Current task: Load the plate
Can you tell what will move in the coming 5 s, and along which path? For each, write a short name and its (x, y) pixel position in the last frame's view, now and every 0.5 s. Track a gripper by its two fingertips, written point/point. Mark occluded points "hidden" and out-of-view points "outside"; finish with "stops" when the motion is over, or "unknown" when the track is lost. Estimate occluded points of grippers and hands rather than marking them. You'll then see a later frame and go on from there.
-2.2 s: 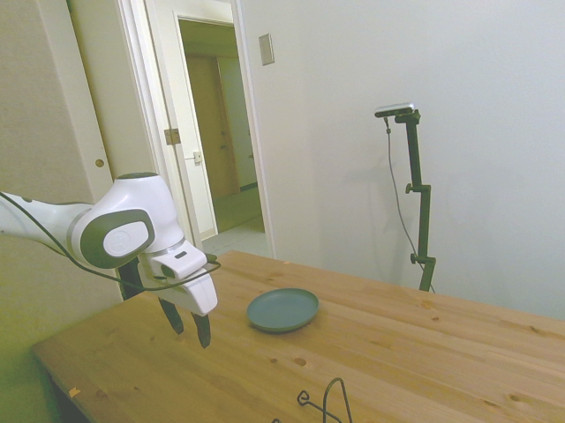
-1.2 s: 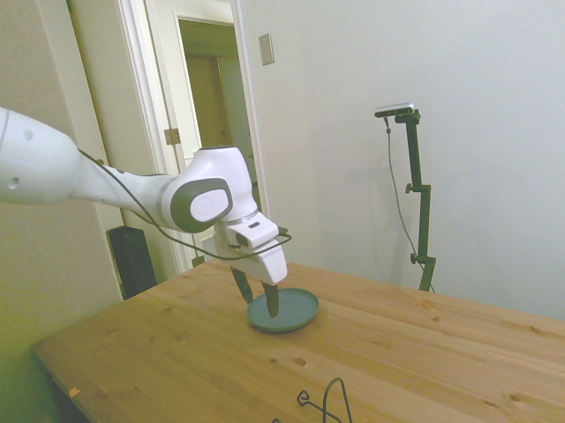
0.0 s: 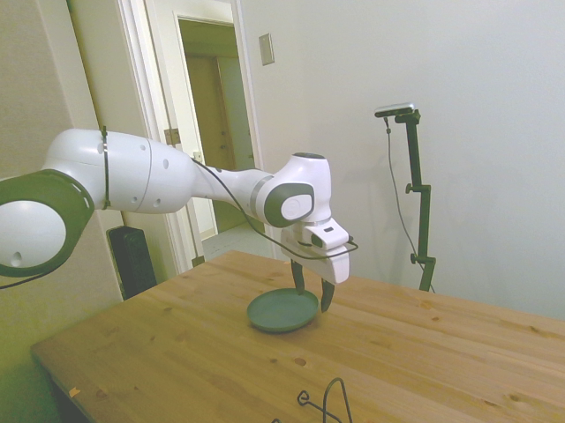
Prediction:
teal plate: (282, 310) (282, 310) (282, 310) (282, 310) (282, 310) (282, 310) (280, 308) (269, 296) (243, 278) (245, 287) (260, 303)
gripper: (322, 305)/(301, 290) (324, 319)/(303, 302) (319, 322)/(297, 304) (315, 328)/(293, 309) (312, 327)/(296, 313) (308, 325)/(298, 316) (303, 318)/(302, 318) (290, 298)/(290, 298) (267, 272)/(267, 272) (269, 270)/(269, 270) (290, 276)/(290, 276)

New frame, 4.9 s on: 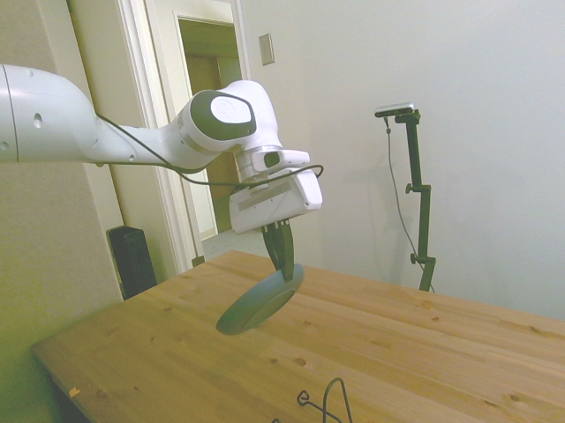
teal plate: (260, 300) (258, 315) (277, 342) (305, 361) (309, 367) (311, 372) (313, 374) (316, 375) (316, 379) (315, 384) (315, 388)
gripper: (288, 275)/(288, 275) (285, 284)/(285, 284) (306, 304)/(306, 304) (334, 321)/(334, 321) (334, 324)/(334, 324) (333, 331)/(333, 331) (335, 328)/(335, 328) (343, 324)/(343, 324) (336, 326)/(336, 326) (339, 332)/(339, 332) (339, 335)/(339, 335)

